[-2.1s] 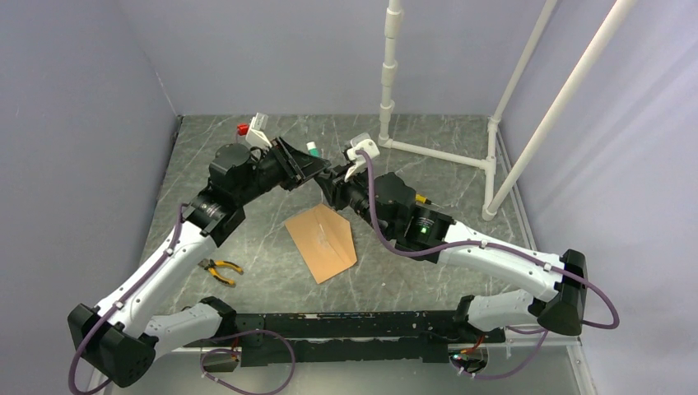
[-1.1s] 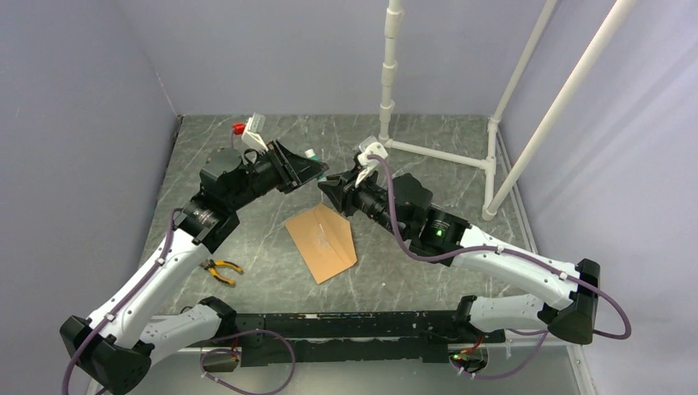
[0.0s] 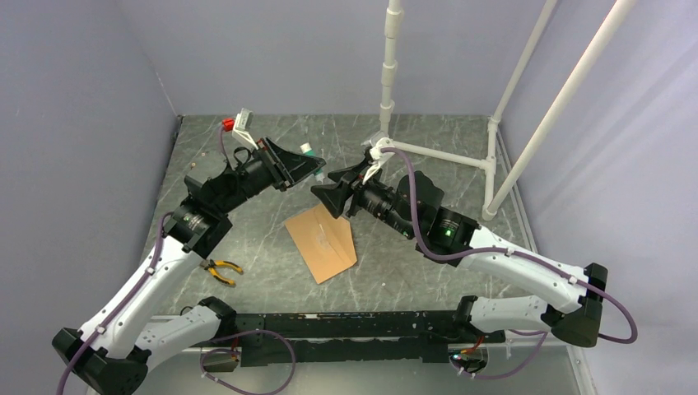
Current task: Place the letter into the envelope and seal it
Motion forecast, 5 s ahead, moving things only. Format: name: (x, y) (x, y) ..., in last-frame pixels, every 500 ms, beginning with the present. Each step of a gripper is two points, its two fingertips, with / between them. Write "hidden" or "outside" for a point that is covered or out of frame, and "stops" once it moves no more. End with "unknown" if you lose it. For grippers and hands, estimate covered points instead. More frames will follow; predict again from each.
robot's left gripper: (321, 160)/(323, 159) (323, 159)/(325, 158) (332, 168)/(332, 171) (325, 156)/(325, 159) (326, 151)/(327, 151) (327, 153)/(328, 154) (325, 162)/(325, 166) (320, 153)/(320, 155) (325, 151)/(326, 151) (324, 152)/(325, 152) (324, 162)/(324, 165)
robot's right gripper: (312, 186)/(328, 174) (317, 176)/(322, 173) (345, 176)/(345, 175) (343, 178)/(352, 164) (319, 175)/(334, 159) (325, 167)/(331, 162) (358, 157)/(358, 157) (330, 178)/(342, 161) (323, 161)/(328, 156) (321, 166)/(327, 161) (322, 175)/(325, 171)

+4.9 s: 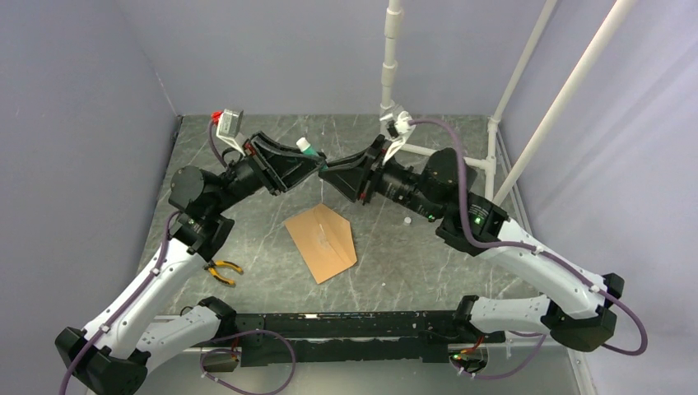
green and white glue stick: (313, 156) (310, 168) (308, 162) (309, 163) (307, 191) (310, 161) (315, 159) (316, 159) (313, 173) (311, 172) (313, 163)
robot's left gripper: (324, 156)/(324, 158) (321, 174)/(320, 179) (319, 154)/(319, 156) (320, 158)/(320, 160) (319, 193)/(317, 200) (321, 156)/(321, 159) (324, 157)/(325, 157) (326, 159)/(327, 159) (324, 182)/(324, 187) (321, 161)/(321, 162) (321, 160)/(321, 158)
robot's right gripper: (321, 169)/(326, 165) (325, 191)/(327, 179) (304, 179)/(314, 166) (307, 182)/(312, 175) (302, 225)/(302, 219) (322, 197)/(341, 169) (316, 181)/(333, 163) (324, 172)/(325, 171) (320, 201)/(322, 198) (341, 193)/(357, 162) (320, 192)/(336, 162)

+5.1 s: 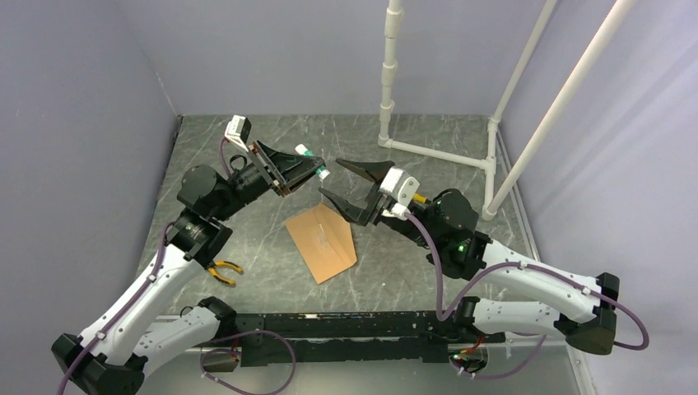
green and white glue stick: (313, 161) (313, 161) (311, 160) (309, 157) (318, 164) (326, 175) (328, 175) (330, 168) (326, 167) stops
robot's right gripper: (319, 187)/(334, 161) (312, 176)/(327, 156) (312, 172)/(323, 159) (315, 163)/(317, 161) (332, 168)/(337, 162) (328, 183)/(332, 177) (331, 184)/(335, 177) (320, 183)/(333, 163) (309, 176)/(320, 159) (306, 173)/(318, 155) (309, 167)/(317, 156)

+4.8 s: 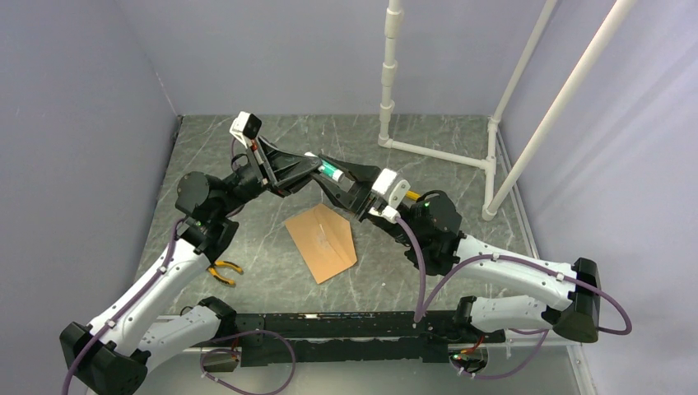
green and white glue stick: (324, 166) (324, 167) (325, 168) (328, 169) (333, 164) (357, 155) (336, 199) (328, 222) hidden hidden hidden
robot's left gripper: (325, 162)/(322, 160) (325, 164)/(321, 160) (326, 166)/(317, 158) (329, 170)/(320, 161) (327, 175)/(321, 165) (284, 196)/(300, 188) (269, 228)/(292, 218) (281, 231)/(289, 226) (295, 228)/(298, 226) (297, 221)/(298, 221) (296, 227)/(296, 227)
robot's right gripper: (309, 167)/(317, 155) (309, 167)/(317, 156) (311, 167)/(317, 158) (314, 170)/(320, 161) (318, 165)/(324, 157) (349, 150)/(355, 149) (328, 199)/(333, 200) (321, 219)/(326, 217) (317, 231)/(322, 227) (318, 235)/(323, 231) (317, 242)/(321, 237)

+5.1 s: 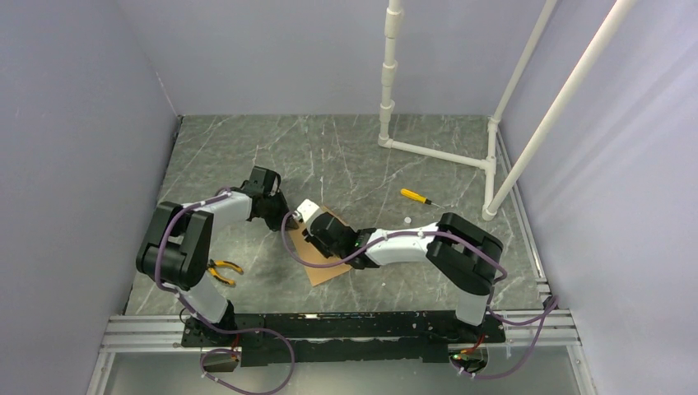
green and white glue stick: hidden hidden hidden hidden hidden (334, 235) (330, 226) (330, 225) (329, 228) (330, 217) (328, 209)
robot's left gripper: (296, 227)/(296, 227) (298, 226)/(298, 226) (298, 226)/(298, 226) (300, 225)/(300, 225) (301, 224)/(301, 224) (297, 227)/(308, 220) (309, 211)/(321, 198) (325, 226)/(329, 219) (325, 227)/(326, 224) (324, 216)/(325, 214) (322, 206)/(321, 203)
robot's right gripper: (317, 243)/(321, 238) (321, 252)/(325, 247) (313, 237)/(317, 233) (323, 254)/(327, 250) (324, 252)/(329, 248) (326, 238)/(330, 233) (324, 228)/(328, 222) (320, 226)/(323, 219) (319, 230)/(321, 223) (322, 226)/(334, 197) (311, 221)/(315, 200)

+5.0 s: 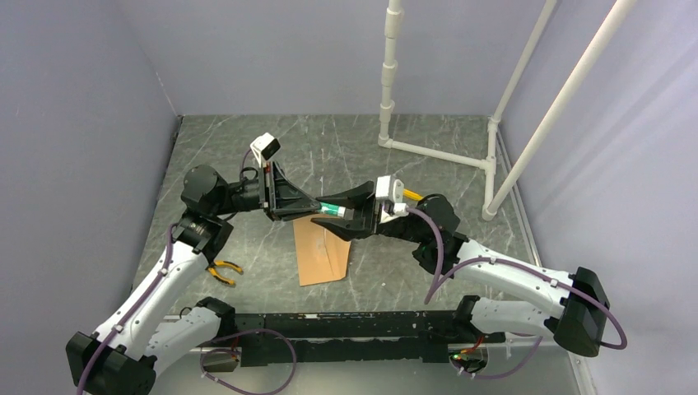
green and white glue stick: (327, 208) (326, 206) (325, 206) (324, 204) (323, 192) (323, 180) hidden hidden hidden hidden hidden
robot's left gripper: (321, 206)/(320, 203) (320, 206)/(318, 203) (319, 204)/(317, 202) (317, 203)/(315, 201) (319, 206)/(314, 199) (307, 202)/(315, 194) (280, 240)/(289, 236) (296, 224)/(296, 224) (299, 230)/(299, 230) stops
robot's right gripper: (311, 219)/(314, 201) (312, 213)/(314, 203) (312, 217)/(314, 201) (310, 211)/(311, 201) (310, 204)/(311, 195) (314, 183)/(319, 177) (319, 237)/(324, 234) (315, 245)/(320, 242) (313, 241)/(318, 238) (310, 234)/(315, 231) (311, 250)/(316, 247)

